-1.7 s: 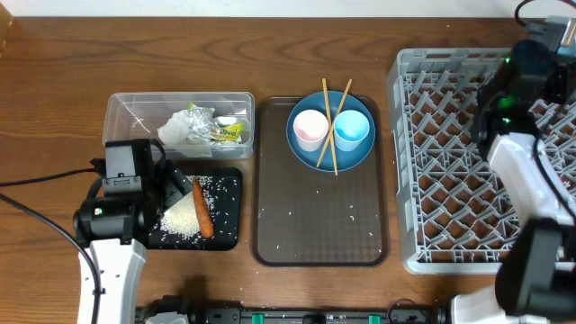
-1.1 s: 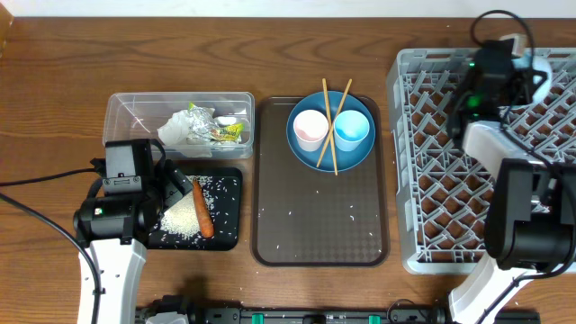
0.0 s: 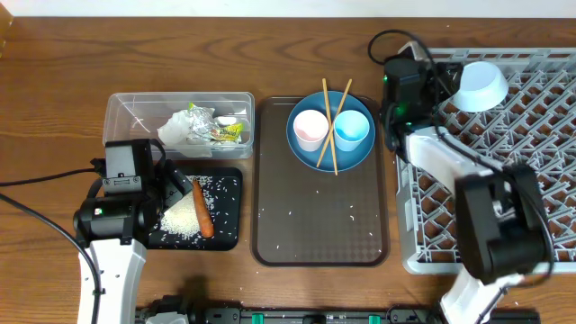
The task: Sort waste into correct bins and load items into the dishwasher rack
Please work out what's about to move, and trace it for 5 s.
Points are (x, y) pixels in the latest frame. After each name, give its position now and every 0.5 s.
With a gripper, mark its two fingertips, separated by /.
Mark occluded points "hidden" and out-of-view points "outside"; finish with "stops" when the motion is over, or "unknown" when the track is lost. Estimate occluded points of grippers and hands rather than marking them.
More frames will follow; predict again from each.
wooden chopstick: (330, 127) (330, 127) (330, 127) (330, 127) (330, 127) (330, 127) (330, 127) (330, 127) (330, 127) (323, 121) (323, 116)
pink cup: (311, 130) (311, 130) (311, 130) (311, 130) (311, 130) (311, 130) (311, 130) (311, 130) (311, 130) (300, 124) (305, 127)
robot's right gripper: (446, 73)/(462, 64) (456, 73)/(457, 73) (486, 70)/(486, 70) (485, 84)/(485, 84) (480, 73)/(480, 73) (362, 101)/(372, 97) (338, 122)/(350, 117) (316, 158)/(331, 157) (310, 158)/(323, 160) (317, 161)/(317, 161) (320, 157)/(320, 157)

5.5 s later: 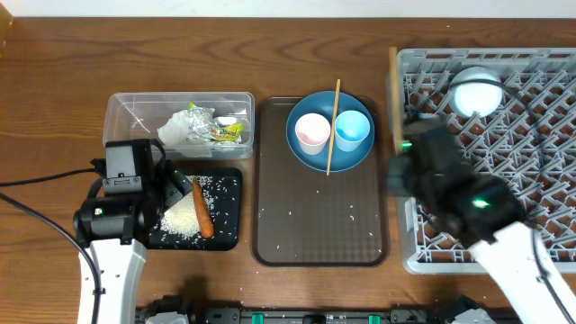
wooden chopstick: (396, 107) (433, 115) (415, 143) (418, 148) hidden (418, 148) (418, 148) (418, 148) hidden hidden hidden
wooden chopstick: (333, 127) (333, 127) (333, 127) (333, 127) (333, 127) (333, 127) (334, 128) (341, 125) (372, 112) (391, 124) (408, 139)
robot's right gripper: (396, 163)/(396, 163) (434, 169)/(434, 169) (414, 175)/(437, 174) (400, 156)/(416, 156) (348, 157)/(359, 157) (325, 159)/(337, 160) (328, 160)/(332, 161) (332, 158)/(332, 158) (359, 154)/(360, 154) (429, 159)/(429, 159) (414, 167)/(427, 167)

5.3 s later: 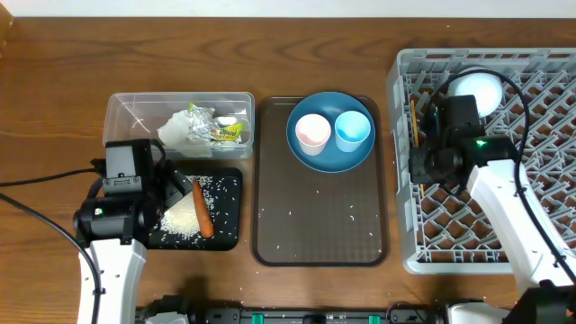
pink cup: (312, 133) (312, 133) (312, 133) (312, 133) (313, 134) (316, 136) (324, 140) (331, 143) (336, 146) (339, 147) (359, 147)
robot's left gripper: (135, 207)/(176, 178) (158, 171)/(186, 149) (272, 145)/(296, 135) (293, 138)/(313, 131) (298, 133)/(300, 132) (290, 134)/(291, 133) (286, 126)/(287, 125) (310, 141)/(311, 140) (311, 144)/(312, 144) (318, 150)/(318, 149) (317, 149)/(318, 148)
robot's right gripper: (414, 168)/(428, 168) (425, 157)/(444, 157) (427, 159)/(446, 158) (427, 160)/(446, 160) (427, 161)/(446, 160) (423, 160)/(445, 159) (371, 165)/(388, 153) (357, 184)/(361, 156) (355, 187)/(366, 141) (345, 187)/(351, 138) (343, 169)/(347, 142)

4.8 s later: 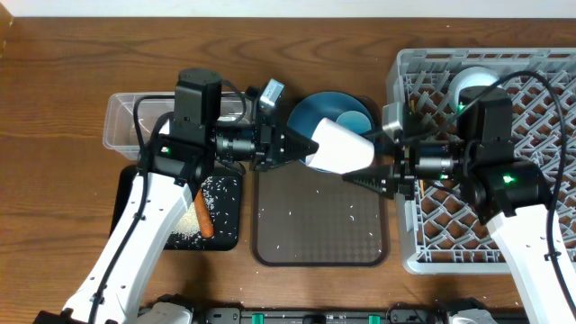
pink cup: (341, 148) (385, 147) (428, 146) (464, 151) (466, 158) (453, 165) stops
light blue cup: (352, 131) (352, 131) (352, 131) (352, 131) (352, 131) (352, 131) (352, 131) (352, 131) (352, 131) (346, 129) (334, 118)
robot's left gripper: (317, 149)/(318, 148) (300, 146)/(305, 142) (248, 157)/(258, 152) (243, 164)/(254, 159) (248, 164)/(259, 160) (249, 153)/(263, 149) (294, 140)/(309, 140) (329, 129)/(345, 128) (334, 134)/(345, 133) (335, 133)/(336, 133) (307, 111)/(308, 110)
robot's right gripper: (344, 172)/(347, 146) (356, 153)/(364, 133) (422, 163)/(446, 163) (464, 171)/(494, 176) (451, 170)/(478, 175) (437, 171)/(480, 179) (442, 154)/(488, 161) (439, 154)/(485, 160) (439, 155)/(484, 162) (438, 156)/(484, 162) (395, 150)/(426, 143)

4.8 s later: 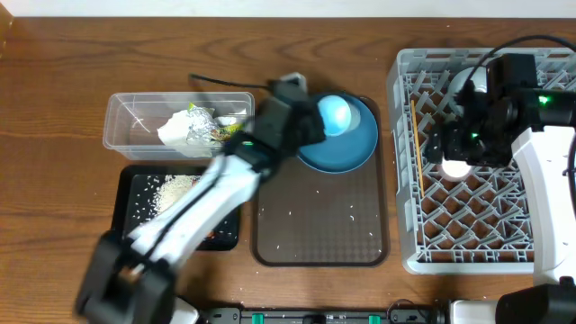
light blue cup: (336, 116) (330, 121) (339, 134) (340, 137) (374, 147) (434, 189) (442, 203) (440, 208) (437, 213) (435, 218) (435, 219)
robot's left gripper: (318, 115)/(319, 115) (310, 126)/(310, 125) (319, 138)/(319, 137) (318, 137)/(319, 136) (278, 142)/(284, 138) (241, 159)/(249, 155) (239, 160)/(247, 157) (239, 160)/(247, 156) (238, 160)/(246, 156) (203, 148)/(226, 138) (160, 151)/(196, 130)
robot's right gripper: (421, 152)/(463, 155) (379, 147)/(392, 124) (356, 158)/(358, 123) (349, 153)/(349, 134) (370, 154)/(385, 146) (431, 195)/(459, 197) (431, 207)/(457, 210) (427, 207)/(461, 210) (427, 195)/(465, 199) (375, 125)/(401, 121) (296, 143)/(316, 132)

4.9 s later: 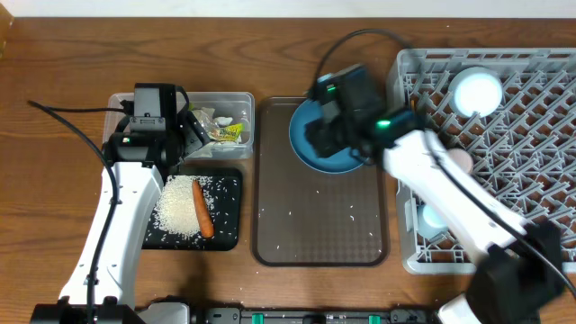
dark blue plate: (333, 132) (333, 132) (329, 129) (394, 116) (459, 103) (494, 120) (512, 134) (529, 148) (531, 163) stops
robot's right gripper: (303, 138)/(325, 127) (281, 155)/(297, 146) (292, 145)/(292, 145) (299, 128)/(299, 128) (453, 100)/(453, 100) (500, 114)/(500, 114) (535, 122)/(535, 123) outside outside (533, 104)/(561, 132) (423, 112)/(472, 111)

